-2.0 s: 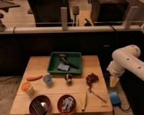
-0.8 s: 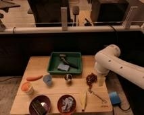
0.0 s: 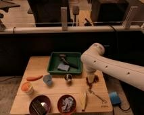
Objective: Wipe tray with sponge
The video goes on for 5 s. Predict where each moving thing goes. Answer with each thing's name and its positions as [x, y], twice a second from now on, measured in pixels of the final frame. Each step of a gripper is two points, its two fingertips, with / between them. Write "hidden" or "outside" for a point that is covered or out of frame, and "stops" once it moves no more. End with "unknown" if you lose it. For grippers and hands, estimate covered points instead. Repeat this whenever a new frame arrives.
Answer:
robot's right gripper: [90, 80]/[84, 64] [87, 78]/[81, 62] [84, 75]/[80, 61] [80, 69]/[79, 63] [79, 64]/[79, 63] [78, 63]/[77, 61] [77, 62]/[77, 61] [76, 61]/[76, 60] [76, 60]/[75, 59] [76, 59]/[76, 58] [76, 59]/[75, 58]

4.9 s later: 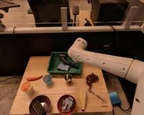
robot's right gripper: [76, 59]/[75, 58] [76, 59]/[75, 58] [76, 59]/[76, 58] [76, 60]/[76, 58] [76, 61]/[75, 59] [71, 65]/[67, 56] [68, 66]/[59, 56] [69, 66]/[58, 59] [69, 67]/[57, 62] [67, 68]/[55, 64] [68, 69]/[56, 64]

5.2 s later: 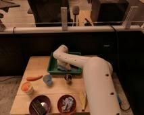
blue sponge: [63, 67] [63, 68] [62, 67] [60, 66] [57, 66] [57, 67] [59, 67] [59, 66] [58, 65] [58, 66] [61, 67]
robot's right gripper: [68, 69]/[57, 64] [69, 68]/[59, 64] [68, 68]/[58, 64] [65, 66]/[56, 61] [62, 67]/[53, 62] [61, 69]/[51, 65] [65, 69]/[56, 64] [70, 66]/[62, 60] [67, 65]/[59, 59] [61, 66]/[52, 61] [64, 69]/[55, 64]

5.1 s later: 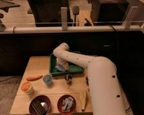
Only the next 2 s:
blue sponge: [61, 68] [63, 66] [65, 63] [59, 65] [60, 67]
black dish brush: [69, 60] [70, 59] [71, 58] hidden hidden
robot's right gripper: [66, 69]/[57, 64] [72, 66]/[64, 61] [69, 65]/[61, 59] [63, 66]/[54, 61] [65, 69]/[56, 64]

